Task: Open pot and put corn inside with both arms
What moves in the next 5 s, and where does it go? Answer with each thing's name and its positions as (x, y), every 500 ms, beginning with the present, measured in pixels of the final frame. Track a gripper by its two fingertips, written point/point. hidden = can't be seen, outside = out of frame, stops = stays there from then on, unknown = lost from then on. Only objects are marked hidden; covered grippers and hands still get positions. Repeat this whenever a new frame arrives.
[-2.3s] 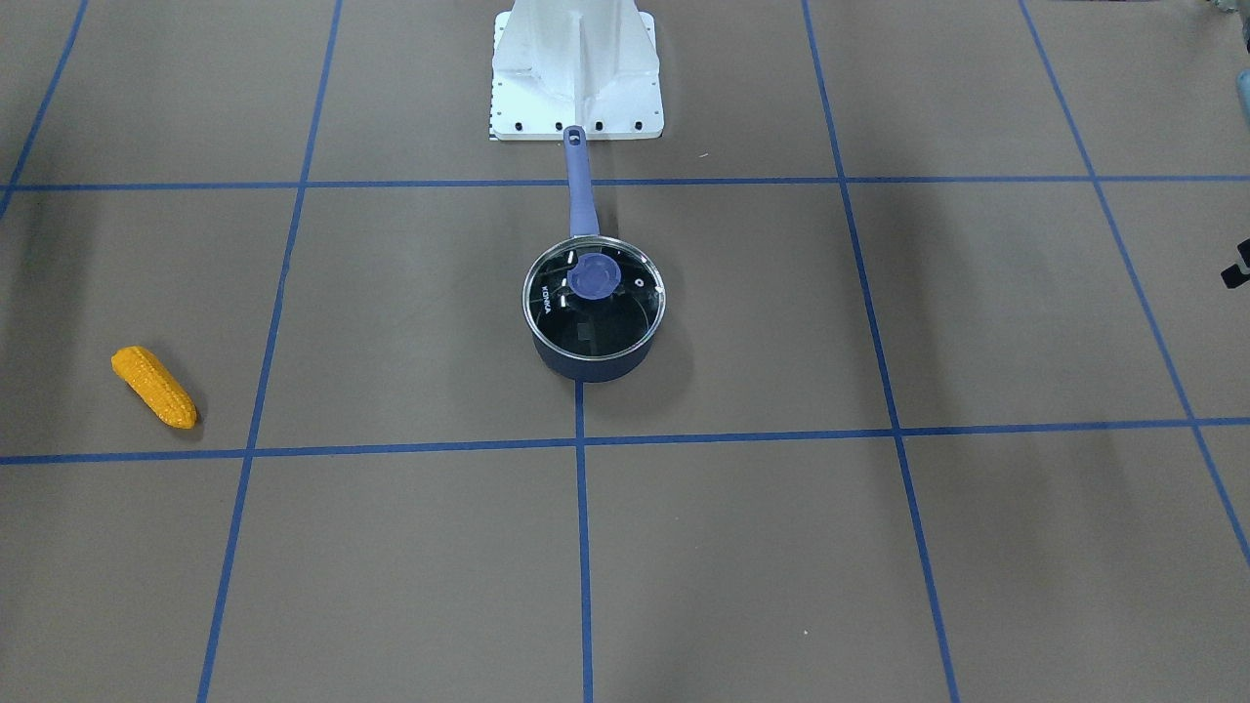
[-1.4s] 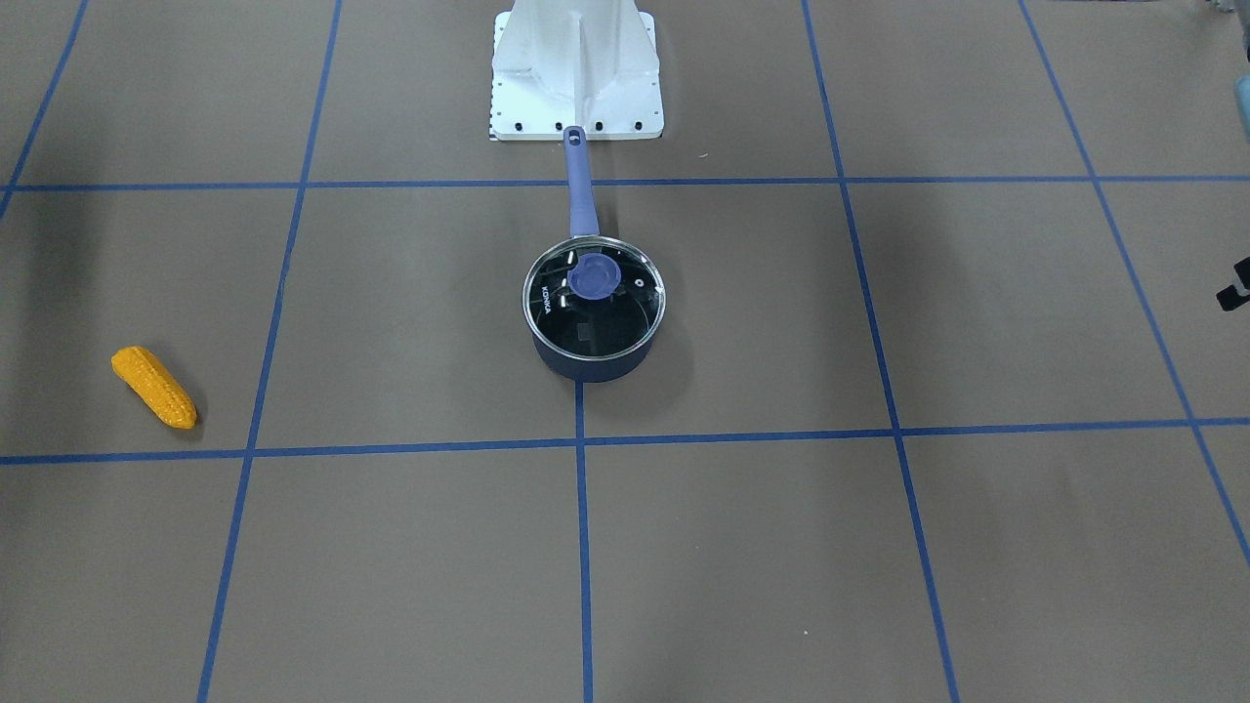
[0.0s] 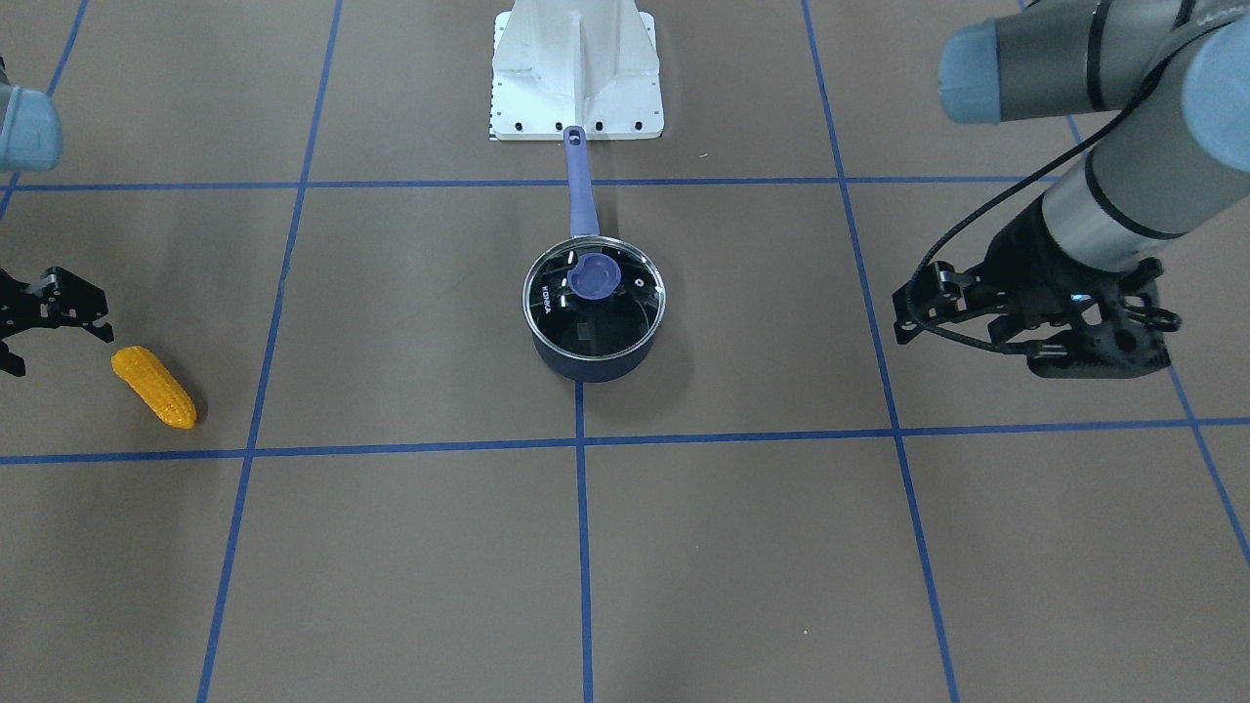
yellow corn cob: (154, 387) (154, 387) (154, 387) (154, 387) (156, 387) (157, 388) (157, 389) (151, 393) (145, 396) (146, 406) (156, 412)
robot's left gripper: (992, 336)/(905, 334) (887, 332)/(799, 328) (849, 330)/(762, 325) (833, 327)/(747, 323) (828, 327)/(742, 322) (823, 325)/(738, 319) (822, 324)/(737, 319) (824, 325)/(739, 320) (824, 325)/(739, 320) (811, 322)/(726, 317) (741, 308)/(658, 301)
robot's right gripper: (107, 335)/(25, 368) (136, 350)/(63, 383) (165, 352)/(98, 389) (173, 355)/(109, 396) (176, 357)/(114, 396) (178, 361)/(121, 397) (177, 362)/(126, 394) (170, 365)/(129, 392) (154, 374)/(125, 393) (151, 384)/(121, 403) (164, 386)/(132, 406)

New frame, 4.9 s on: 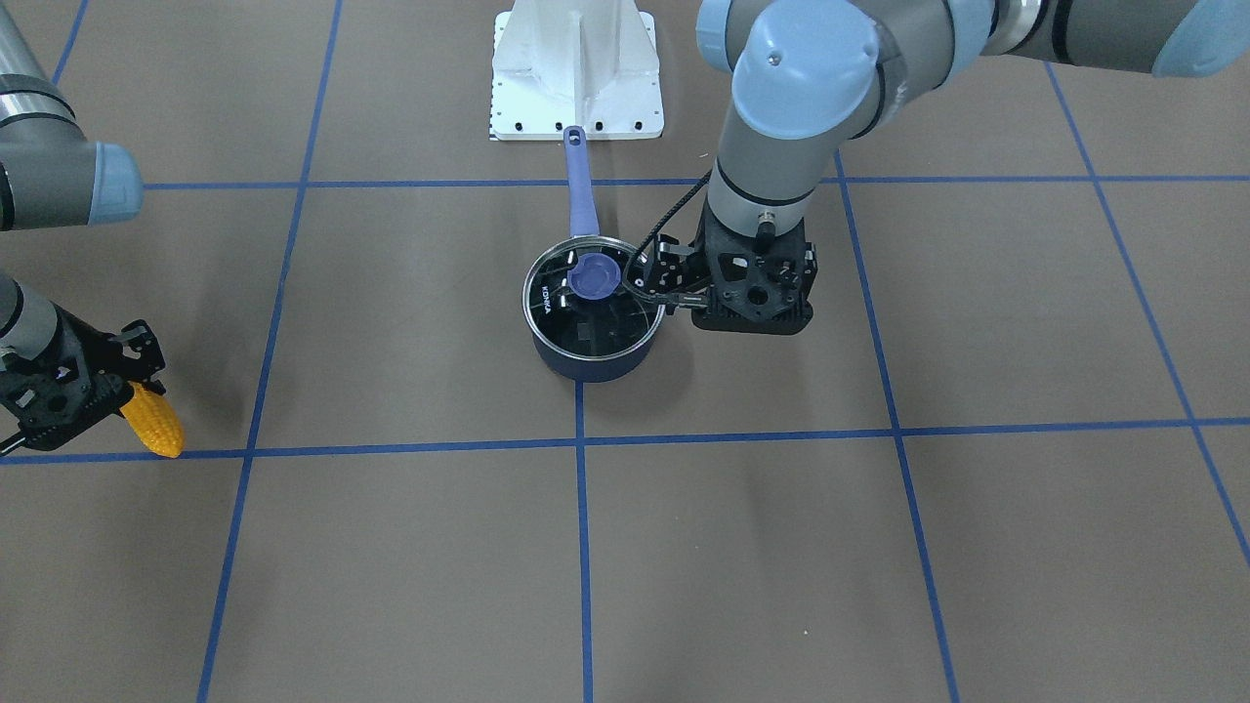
yellow corn cob: (146, 414) (191, 407) (235, 400) (253, 397) (258, 395) (261, 394) stops
robot's left gripper: (758, 312)/(674, 306) (694, 310)/(614, 302) (650, 317)/(573, 308) (637, 305)/(561, 295) (635, 300)/(562, 291) (631, 291)/(565, 282) (627, 282)/(564, 272) (616, 272)/(560, 263) stops
robot's right gripper: (159, 388)/(128, 408) (190, 373)/(156, 394) (246, 366)/(213, 385) (264, 362)/(232, 382) (268, 362)/(235, 381) stops

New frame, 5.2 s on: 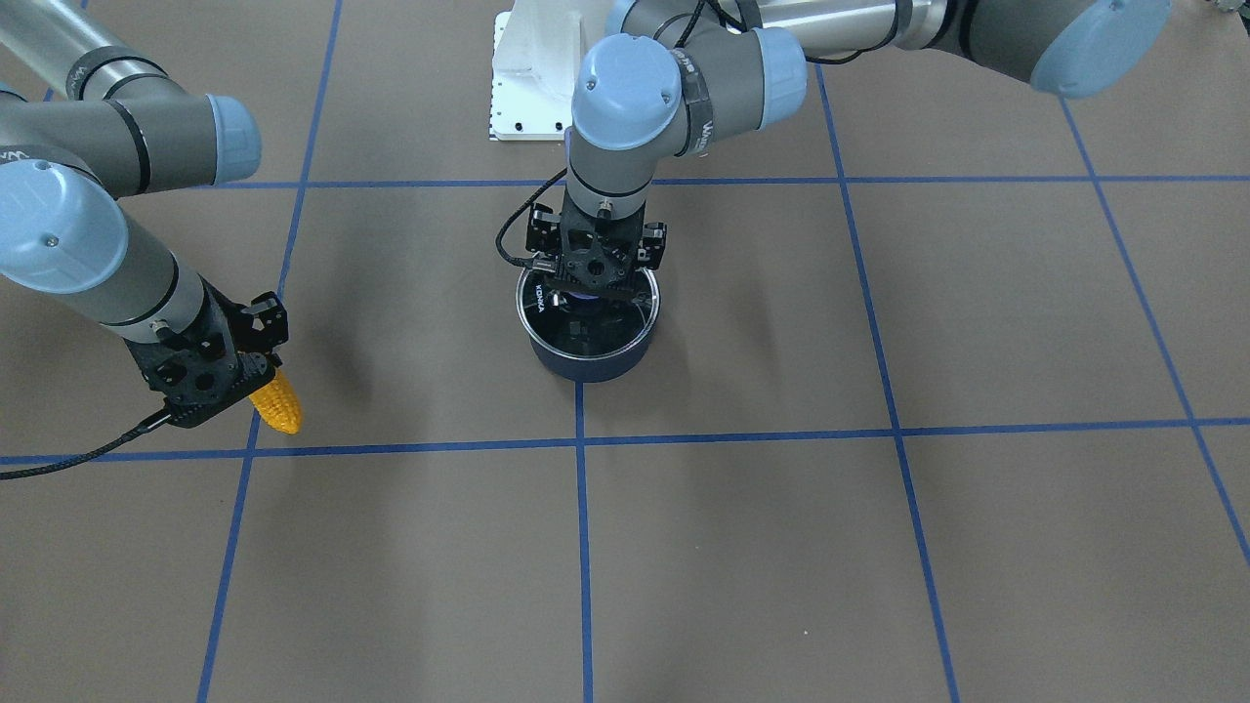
yellow corn cob: (269, 392) (271, 392) (271, 392) (272, 392) (273, 392) (273, 392) (316, 376) (368, 355) (432, 338) (508, 324) (583, 309)
glass lid with blue knob: (588, 297) (588, 297) (588, 297) (588, 297) (588, 299) (588, 300) (620, 315) (659, 333) (701, 348) (745, 361) (788, 374)
robot's left gripper: (624, 274)/(556, 263) (621, 279)/(559, 268) (616, 280)/(558, 269) (615, 281)/(559, 271) (612, 281)/(561, 271) (615, 282)/(562, 272) (630, 293)/(575, 283) (672, 310)/(617, 299) (743, 329)/(687, 315) (803, 347)/(747, 333) (826, 355)/(769, 340)
robot's right gripper: (275, 359)/(244, 378) (277, 359)/(246, 378) (277, 359)/(246, 378) (276, 360)/(246, 379) (276, 361)/(246, 379) (276, 360)/(246, 379) (288, 355)/(257, 375) (352, 334)/(322, 354) (446, 291)/(417, 310) (530, 270)/(502, 288) (581, 278)/(554, 295)

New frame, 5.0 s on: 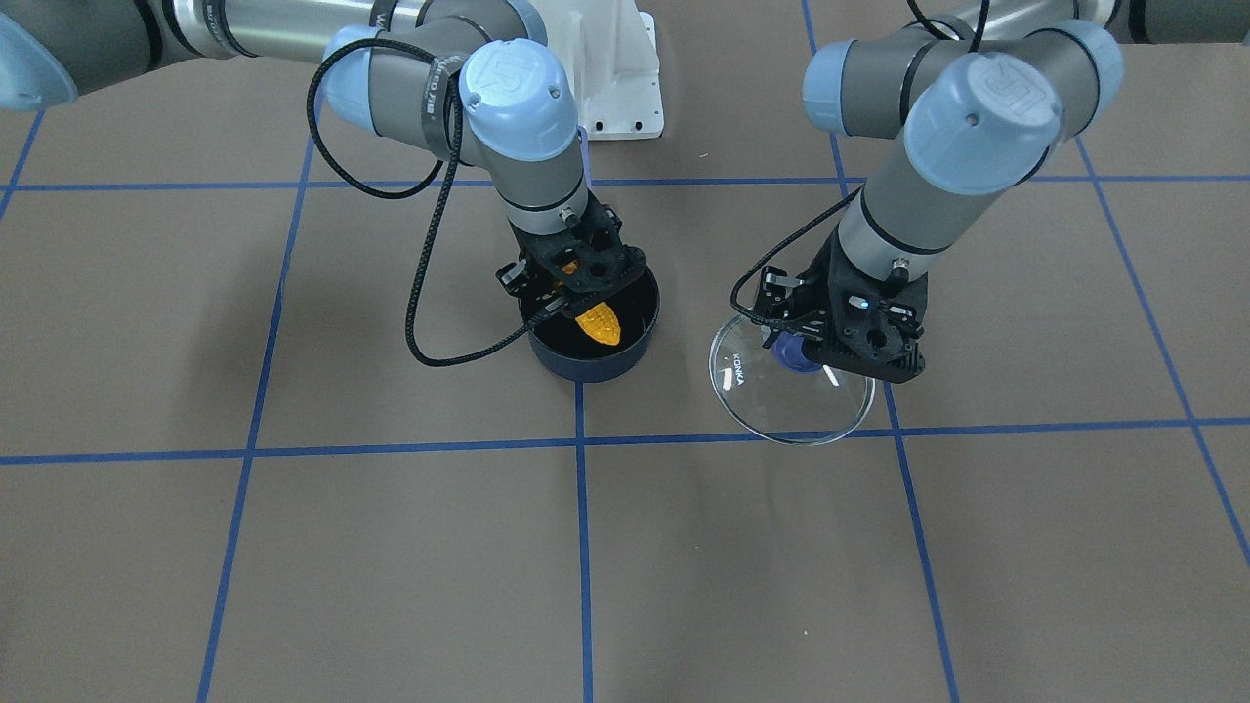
glass lid with blue knob: (791, 375) (824, 377) (865, 375) (928, 361) (991, 348) (1013, 347) (1006, 346) (999, 348) (993, 355) stops
robot's left gripper: (826, 355)/(769, 340) (837, 355)/(781, 339) (907, 361)/(852, 344) (976, 346)/(925, 329) (1024, 337)/(975, 321) (1048, 337)/(1000, 323) (1040, 334)/(994, 320) (1037, 338)/(991, 324) (1038, 339)/(989, 325) (1043, 345)/(981, 325) (1140, 364)/(1065, 341)
robot's right gripper: (581, 278)/(555, 296) (593, 276)/(555, 301) (608, 273)/(546, 315) (595, 292)/(527, 338) (578, 302)/(510, 349) (559, 311)/(491, 359) (557, 312)/(490, 360) (557, 312)/(489, 360) (557, 314)/(488, 363) (548, 315)/(479, 364) (419, 334)/(340, 381)

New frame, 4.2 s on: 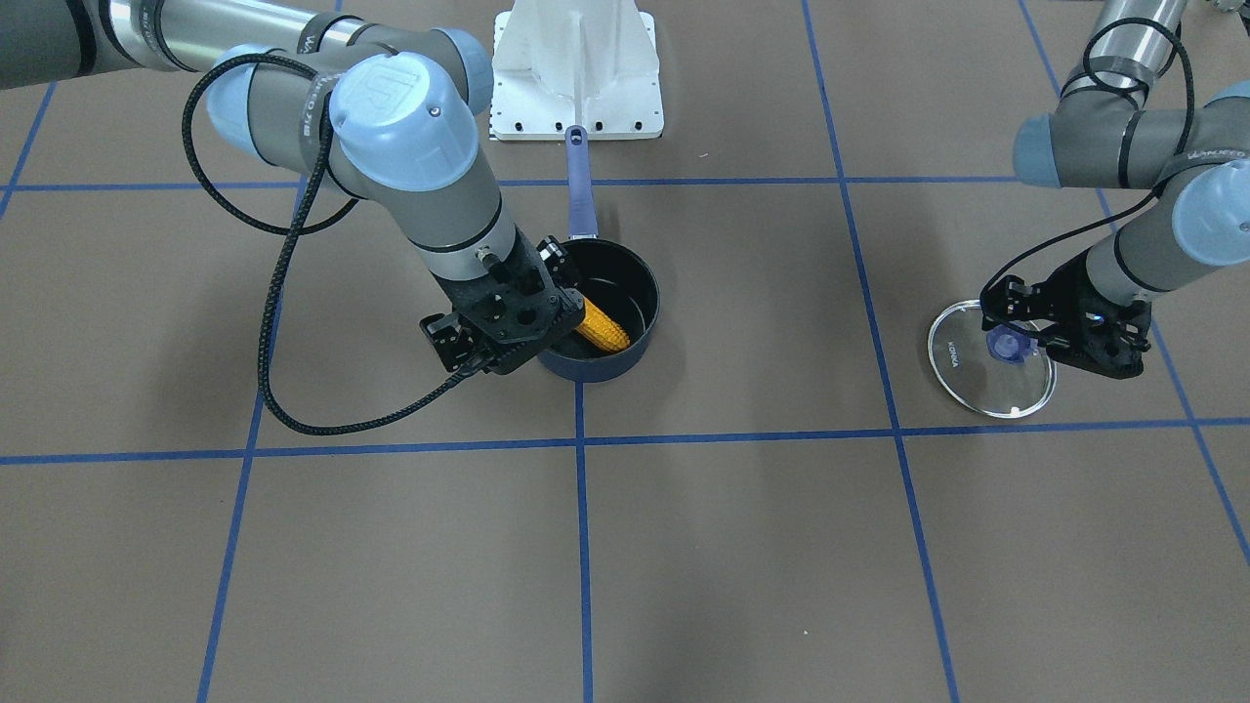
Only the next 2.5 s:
robot's left gripper: (1038, 341)/(987, 326) (1058, 349)/(991, 328) (1198, 368)/(1119, 345) outside outside outside
robot's right gripper: (556, 315)/(488, 363) (518, 316)/(448, 364) (361, 356)/(273, 402) (106, 404)/outside outside outside

